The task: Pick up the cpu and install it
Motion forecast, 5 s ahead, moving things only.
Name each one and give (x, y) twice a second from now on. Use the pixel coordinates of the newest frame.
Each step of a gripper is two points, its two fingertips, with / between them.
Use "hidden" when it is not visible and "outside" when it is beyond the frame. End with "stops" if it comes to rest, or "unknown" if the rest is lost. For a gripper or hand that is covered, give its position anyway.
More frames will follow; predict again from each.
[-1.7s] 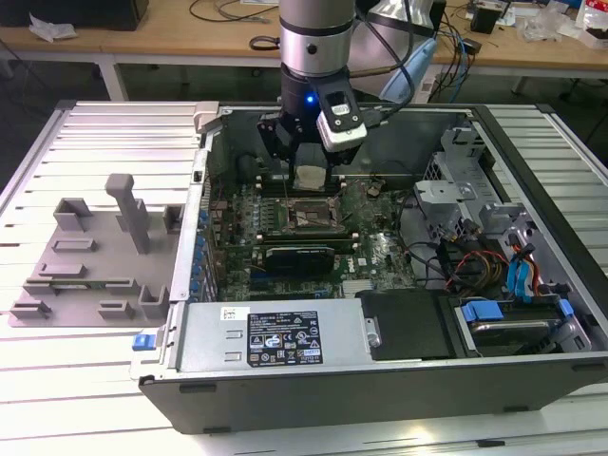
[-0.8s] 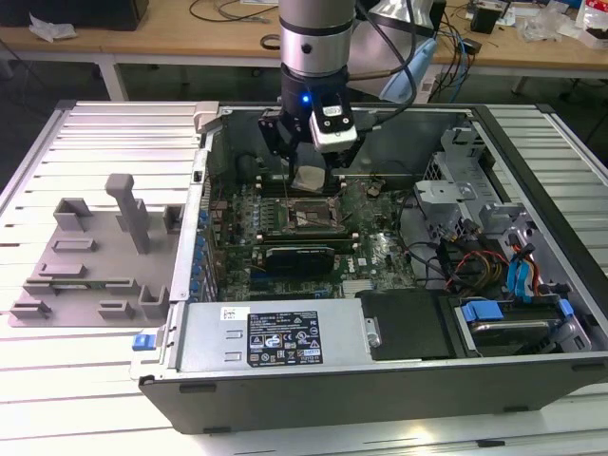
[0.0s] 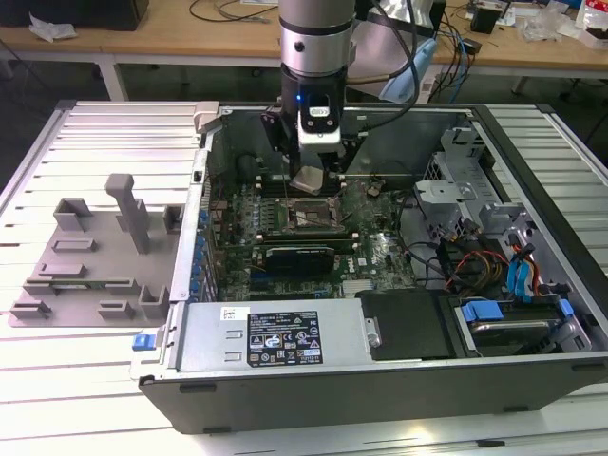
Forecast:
gripper: (325, 188)/(298, 179) (324, 190)/(299, 178) (323, 191)/(300, 178) (322, 192)/(301, 177) (321, 193)/(301, 177) (320, 194)/(303, 177) (318, 196)/(304, 177) (316, 197)/(305, 177) stops

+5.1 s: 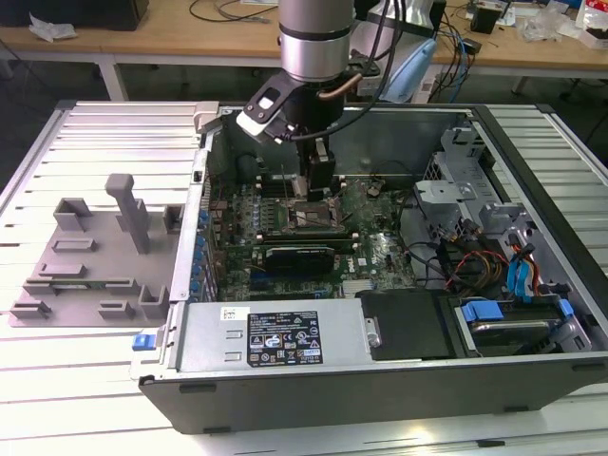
square silver CPU: (308, 188) (308, 190) (308, 192) (309, 195) (311, 197) (312, 199) (314, 200) (315, 202) stops
gripper: (314, 202)/(308, 181) (314, 205)/(308, 184) (313, 207)/(308, 187) (315, 209)/(310, 189) (319, 212)/(314, 192) (319, 212)/(315, 192) (320, 215)/(316, 195) stops

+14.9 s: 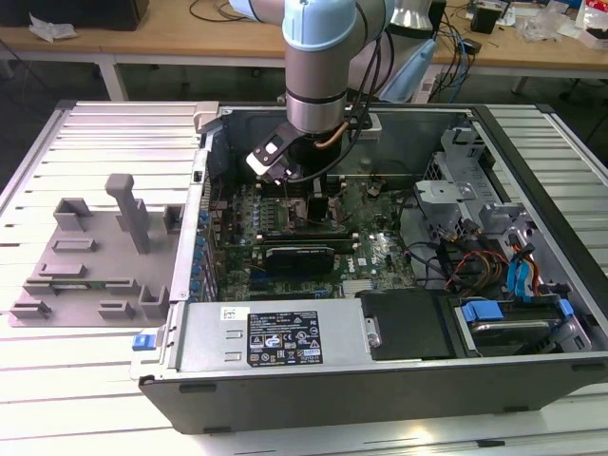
gripper: (314, 225)/(311, 203) (314, 226)/(311, 205) (314, 227)/(311, 205) (314, 224)/(311, 202) (314, 223)/(311, 202) (313, 216)/(312, 211) stops

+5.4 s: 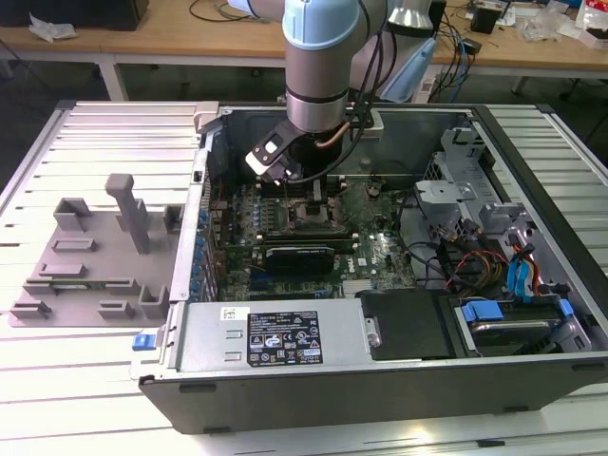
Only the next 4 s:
gripper: (313, 214)/(313, 213) (313, 214)/(313, 214) (313, 213)/(313, 213) (314, 206)/(314, 205) (315, 200)/(315, 199) stops

